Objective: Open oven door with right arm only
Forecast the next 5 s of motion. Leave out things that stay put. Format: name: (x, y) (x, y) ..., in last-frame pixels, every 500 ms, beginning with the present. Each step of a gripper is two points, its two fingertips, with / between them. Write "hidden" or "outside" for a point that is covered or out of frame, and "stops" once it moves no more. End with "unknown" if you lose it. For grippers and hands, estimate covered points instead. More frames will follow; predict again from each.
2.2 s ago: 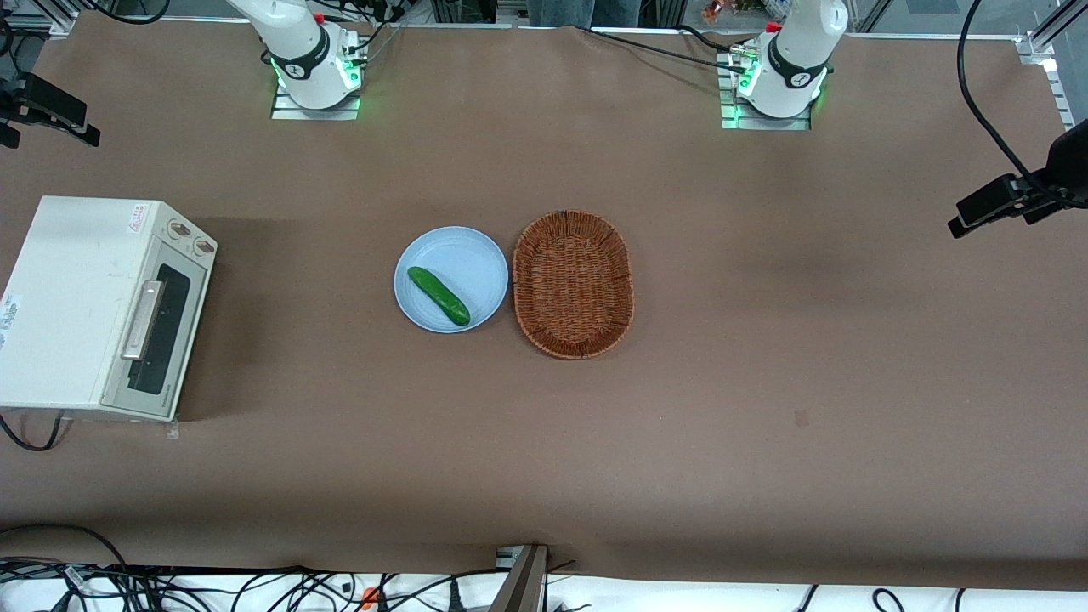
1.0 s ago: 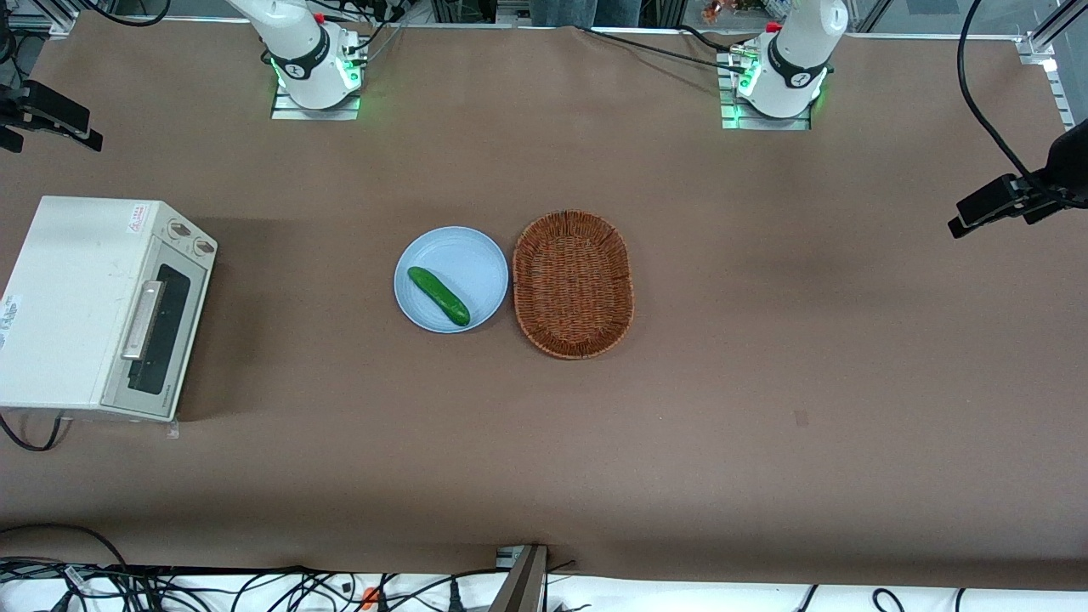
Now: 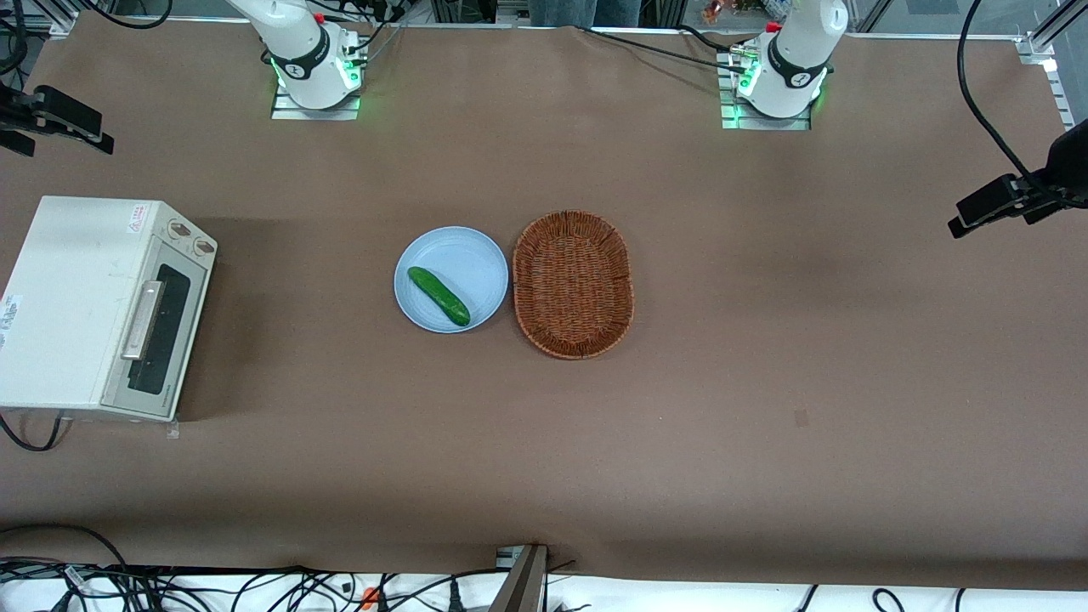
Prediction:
left gripper: (111, 153)/(114, 139) (183, 193)/(183, 173) (202, 240)/(205, 222) (191, 289)/(194, 269) (179, 307)/(182, 287) (168, 316)/(171, 297) (157, 324)/(160, 306) (151, 325)/(155, 307) (150, 325)/(153, 309) (155, 325)/(158, 309) (175, 326)/(179, 311)

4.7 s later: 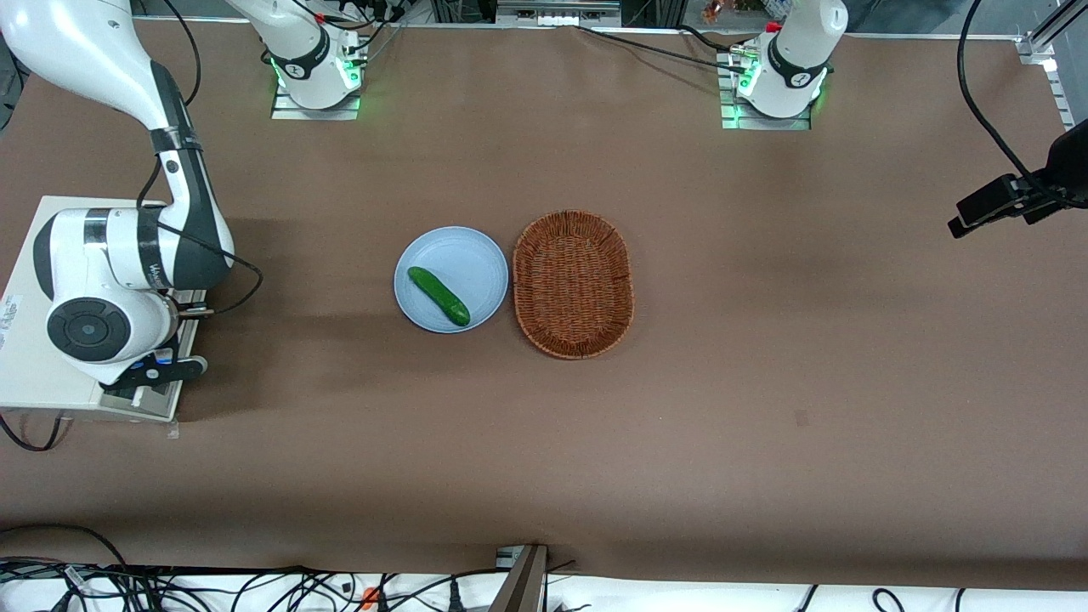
toaster oven door: (158, 330) (176, 332) (215, 340) (226, 345) stops
left gripper: (158, 325)/(161, 309) (198, 330)/(202, 315) (261, 342)/(265, 327) (272, 349)/(275, 333) (266, 352)/(269, 337) (286, 349)/(289, 334) (301, 347)/(304, 332) (296, 343)/(300, 328) (264, 312)/(267, 296) (203, 248)/(205, 230) (130, 173)/(133, 158)

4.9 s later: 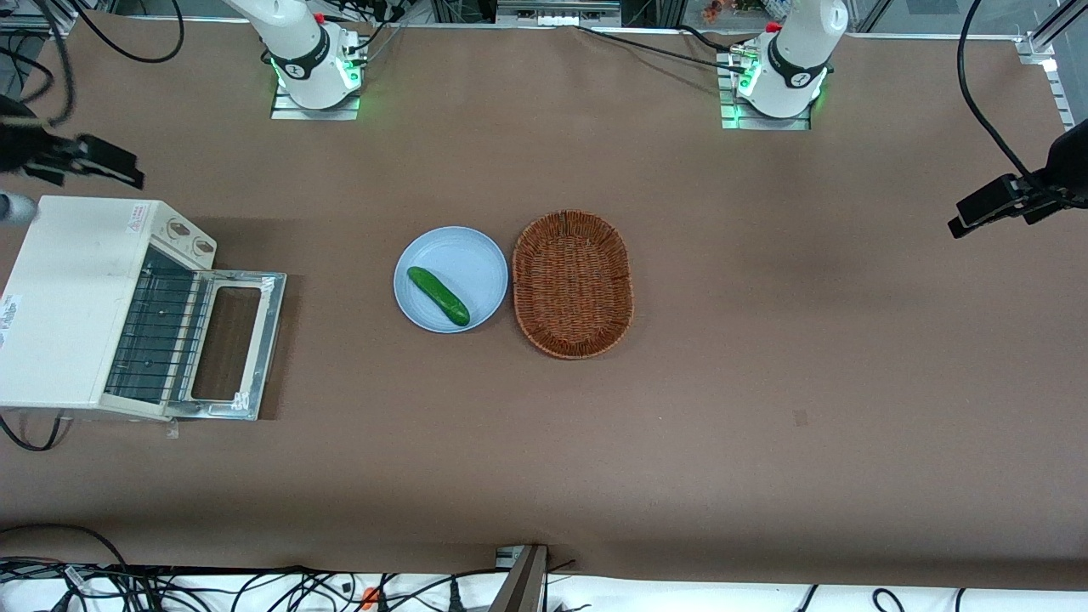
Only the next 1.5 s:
left gripper: (141, 189)/(144, 173) (101, 132)/(104, 117) (111, 118)/(115, 103) (117, 132)/(120, 116)

